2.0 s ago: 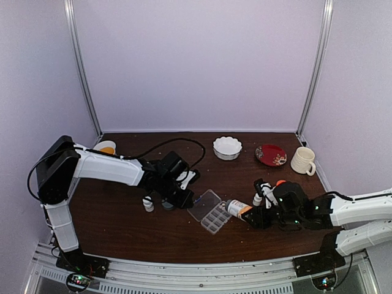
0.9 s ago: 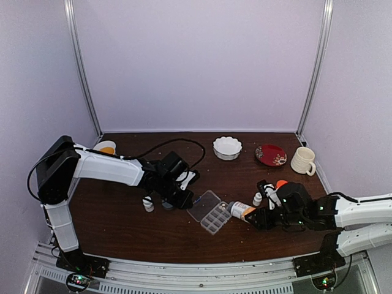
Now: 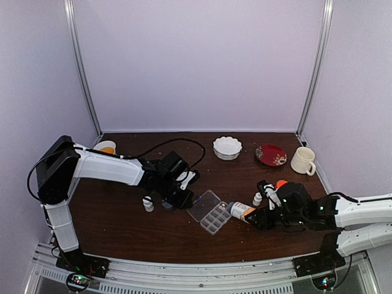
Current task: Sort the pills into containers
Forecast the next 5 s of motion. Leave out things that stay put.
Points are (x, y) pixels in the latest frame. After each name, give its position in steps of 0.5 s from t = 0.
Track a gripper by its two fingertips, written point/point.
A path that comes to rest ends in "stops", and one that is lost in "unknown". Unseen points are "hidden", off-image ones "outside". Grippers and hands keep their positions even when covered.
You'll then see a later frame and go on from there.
large orange-labelled pill bottle: (243, 212) (241, 209) (241, 207) (241, 208) (240, 209) (239, 211) (239, 209) (239, 208) (240, 210) (243, 207) (250, 192)
robot's left gripper: (191, 206)/(191, 206) (191, 205)/(192, 206) (191, 205)/(192, 205) (191, 205)/(192, 206) (191, 205)/(192, 206) (191, 205)/(192, 206) (191, 205)/(192, 206) (191, 206)/(192, 206) (191, 206)/(192, 206) (187, 202)/(196, 206) (178, 190)/(193, 197)
robot's right gripper: (246, 217)/(256, 214) (246, 216)/(256, 212) (246, 213)/(256, 210) (244, 212)/(255, 208) (243, 213)/(254, 209) (244, 217)/(255, 213) (243, 218)/(254, 213) (243, 217)/(254, 213) (245, 218)/(255, 214) (247, 216)/(257, 212) (254, 203)/(261, 197)

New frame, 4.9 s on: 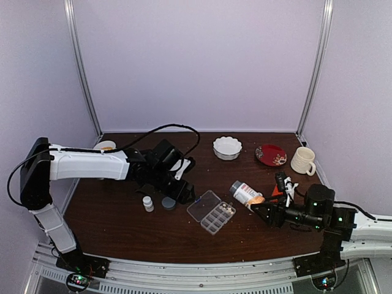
large orange-labelled pill bottle: (247, 196) (268, 163) (277, 142) (279, 140) (277, 141) (275, 142) (259, 153) (244, 156) (237, 156) (233, 154) (229, 154)
grey bottle cap: (168, 203) (168, 203) (168, 203) (168, 203) (168, 203) (169, 200) (183, 161) (197, 142) (203, 138) (206, 139) (206, 142)
robot's left gripper: (179, 191)/(194, 199) (164, 189)/(185, 199) (159, 196)/(179, 206) (158, 198)/(175, 205) (161, 200)/(176, 207) (164, 199)/(175, 205) (174, 164)/(186, 168) (195, 147)/(200, 144) (204, 141)/(205, 136) (206, 142)/(206, 136) (205, 145)/(206, 139)
robot's right gripper: (252, 206)/(260, 201) (272, 180)/(278, 170) (282, 159)/(287, 147) (283, 160)/(287, 147) (281, 161)/(285, 148) (280, 161)/(284, 149) (267, 170)/(271, 158) (254, 171)/(256, 156) (247, 173)/(247, 158) (243, 170)/(244, 154) (237, 169)/(241, 153)

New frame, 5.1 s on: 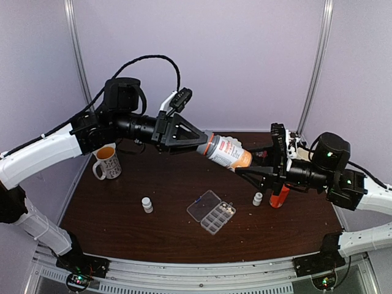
large orange-labelled pill bottle: (228, 154) (226, 153) (223, 155) (219, 162) (216, 171) (214, 171) (214, 175) (225, 172) (228, 167) (226, 161) (221, 155)
grey bottle cap: (205, 143) (204, 144) (202, 147) (199, 153) (196, 161) (195, 163) (197, 164) (207, 161) (211, 157) (208, 152) (203, 147)
robot's left gripper: (204, 147)/(206, 141) (203, 149)/(207, 143) (201, 146)/(203, 144) (200, 148)/(197, 162) (200, 150)/(191, 172) (199, 153)/(189, 171) (202, 156)/(192, 167) (202, 146)/(186, 171) (183, 113)/(190, 155) (182, 119)/(191, 128) (189, 138)/(195, 131)
robot's right gripper: (236, 170)/(241, 153) (233, 170)/(241, 150) (230, 170)/(238, 151) (228, 179)/(231, 165) (228, 184)/(229, 172) (225, 186)/(226, 175) (223, 192)/(225, 182) (232, 190)/(232, 177) (251, 178)/(254, 162) (247, 172)/(253, 154) (230, 172)/(236, 153)

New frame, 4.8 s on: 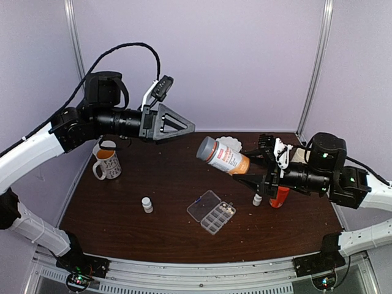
large orange-labelled pill bottle: (224, 157) (215, 155) (213, 154) (211, 154) (211, 157) (211, 160) (212, 165) (215, 168) (229, 159) (225, 154) (215, 153)
grey bottle cap: (206, 149) (196, 147) (195, 146) (193, 146) (192, 148) (191, 151) (192, 156) (195, 159) (210, 148) (206, 145) (196, 144)
robot's left gripper: (188, 134)/(194, 129) (191, 143)/(197, 135) (190, 147)/(196, 140) (191, 148)/(197, 142) (192, 150)/(197, 147) (196, 145)/(190, 161) (198, 147)/(189, 170) (204, 146)/(191, 171) (184, 124)/(184, 168) (169, 111)/(175, 136) (185, 135)/(192, 133)
robot's right gripper: (234, 175)/(240, 156) (223, 173)/(230, 153) (222, 169)/(229, 150) (220, 171)/(227, 152) (219, 173)/(226, 154) (220, 179)/(224, 162) (223, 183)/(225, 168) (224, 185)/(227, 172) (242, 175)/(245, 160) (238, 171)/(243, 153) (223, 170)/(229, 151)

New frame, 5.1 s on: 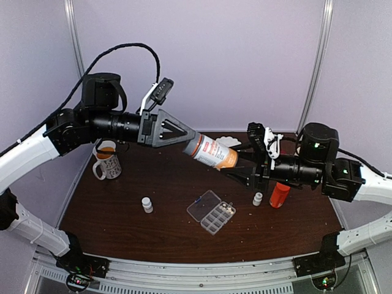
large orange-labelled pill bottle: (213, 153) (212, 150) (211, 152) (206, 159) (204, 169) (204, 173) (191, 162) (173, 160) (159, 171) (150, 178) (151, 180)
grey bottle cap: (193, 144) (192, 141) (191, 142) (187, 146) (184, 160) (183, 166) (174, 159) (161, 157) (152, 164) (147, 169) (149, 170)
robot's left gripper: (188, 138)/(194, 135) (189, 141)/(195, 138) (190, 146)/(195, 144) (188, 147)/(186, 157) (189, 152)/(183, 174) (189, 154)/(183, 175) (176, 154)/(175, 174) (151, 148)/(161, 157) (141, 164)/(150, 172) (142, 172)/(151, 180) (138, 166)/(155, 179)
robot's right gripper: (222, 169)/(228, 150) (221, 168)/(227, 150) (219, 169)/(225, 150) (215, 177)/(217, 162) (215, 185)/(217, 172) (215, 186)/(218, 173) (228, 187)/(235, 163) (230, 181)/(241, 159) (228, 191)/(239, 172) (226, 192)/(236, 174) (226, 193)/(235, 175)

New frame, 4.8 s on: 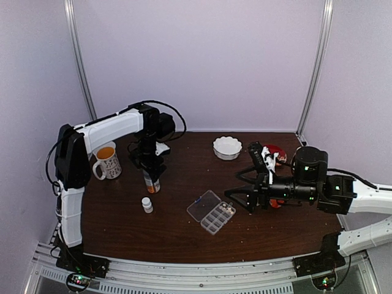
small white pill bottle: (147, 205) (147, 205) (147, 205) (147, 205) (147, 205) (148, 204) (168, 190) (199, 165) (212, 143) stops
robot's left gripper: (139, 168)/(155, 182) (128, 165)/(149, 175) (131, 190)/(152, 194) (134, 193)/(152, 197) (140, 200)/(153, 204) (144, 200)/(150, 202) (161, 187)/(168, 189) (194, 157)/(198, 157) (204, 137)/(205, 137) (205, 139)/(206, 138) (205, 141)/(206, 140)
robot's right gripper: (225, 193)/(235, 175) (228, 192)/(241, 176) (238, 194)/(257, 181) (240, 200)/(259, 187) (235, 199)/(254, 186) (234, 201)/(252, 187) (231, 197)/(250, 183) (227, 182)/(236, 170) (228, 166)/(232, 153) (223, 155)/(227, 141) (220, 151)/(222, 144)

